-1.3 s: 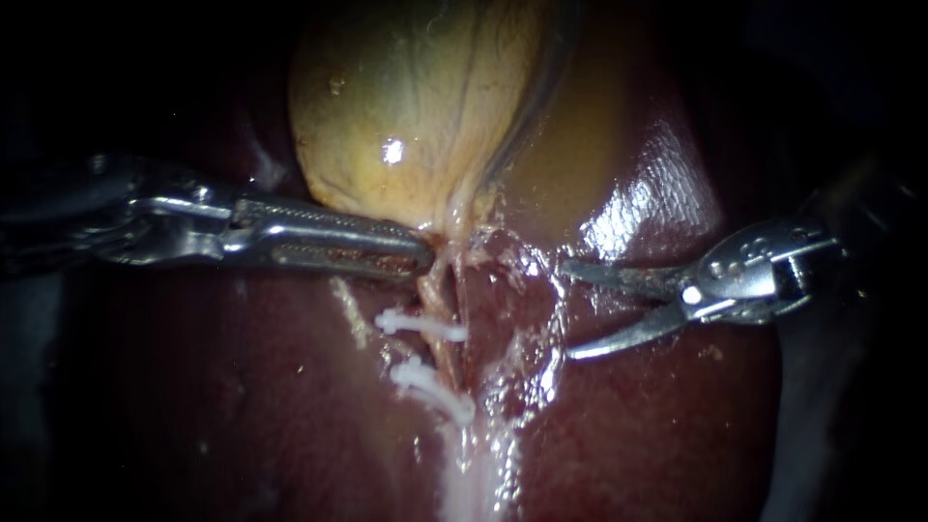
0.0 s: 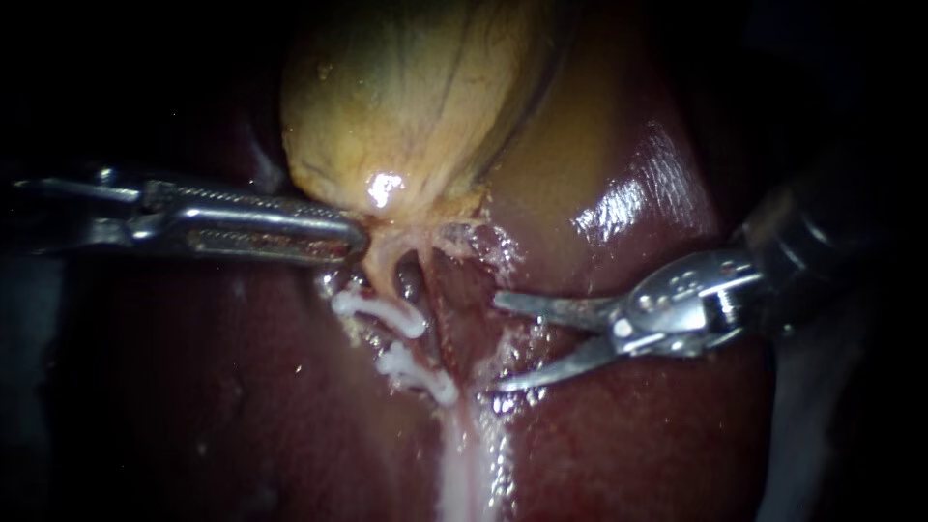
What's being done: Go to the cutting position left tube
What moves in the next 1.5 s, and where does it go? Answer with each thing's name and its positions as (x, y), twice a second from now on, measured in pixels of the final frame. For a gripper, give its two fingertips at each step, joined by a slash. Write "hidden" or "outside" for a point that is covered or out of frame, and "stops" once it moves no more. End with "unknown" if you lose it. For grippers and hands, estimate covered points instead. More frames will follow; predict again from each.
right gripper: (494, 299)/(481, 389) (429, 315)/(414, 393) (365, 338)/(350, 394) (316, 377)/(312, 383)

